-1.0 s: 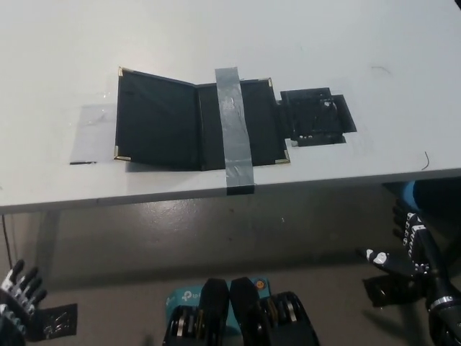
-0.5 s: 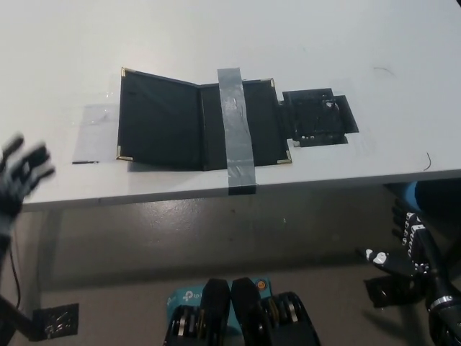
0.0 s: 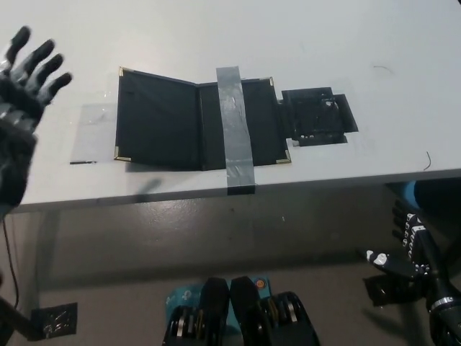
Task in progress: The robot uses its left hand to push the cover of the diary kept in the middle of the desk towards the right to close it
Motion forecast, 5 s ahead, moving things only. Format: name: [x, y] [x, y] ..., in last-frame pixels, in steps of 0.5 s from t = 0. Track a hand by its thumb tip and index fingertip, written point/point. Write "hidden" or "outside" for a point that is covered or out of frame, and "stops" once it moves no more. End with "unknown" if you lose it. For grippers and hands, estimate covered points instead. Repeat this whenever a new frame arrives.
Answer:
black diary with gold corners: [200, 122] [200, 122] [200, 122] [200, 122] [200, 122] [202, 124] [212, 121] [230, 112] [238, 116] [243, 120] [243, 121]
left robot hand: [0, 72]/[26, 30] [2, 77]/[55, 74] [0, 127]/[27, 113] [12, 132]/[52, 131] [49, 115]/[92, 118] [55, 126]/[99, 128] [62, 136]/[110, 126] [107, 107]/[157, 97] [118, 123]/[165, 117] [124, 132]/[169, 128] [163, 109]/[196, 117]
right robot hand: [359, 252]/[398, 203] [359, 253]/[398, 203] [359, 258]/[397, 207] [358, 260]/[394, 209] [356, 259]/[391, 207] [352, 255]/[388, 203] [350, 254]/[387, 201] [352, 254]/[386, 200] [344, 257]/[377, 202] [336, 261]/[366, 205] [332, 265]/[362, 209]

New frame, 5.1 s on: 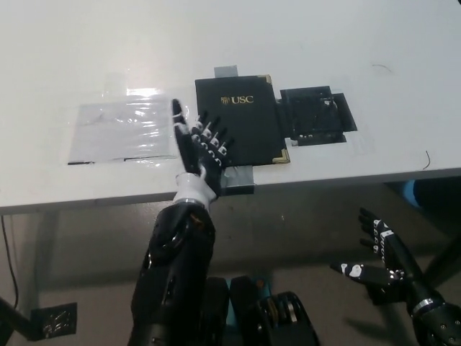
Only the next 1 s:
left robot hand: [175, 101]/[205, 112] [241, 94]/[249, 89] [214, 169]/[230, 85]

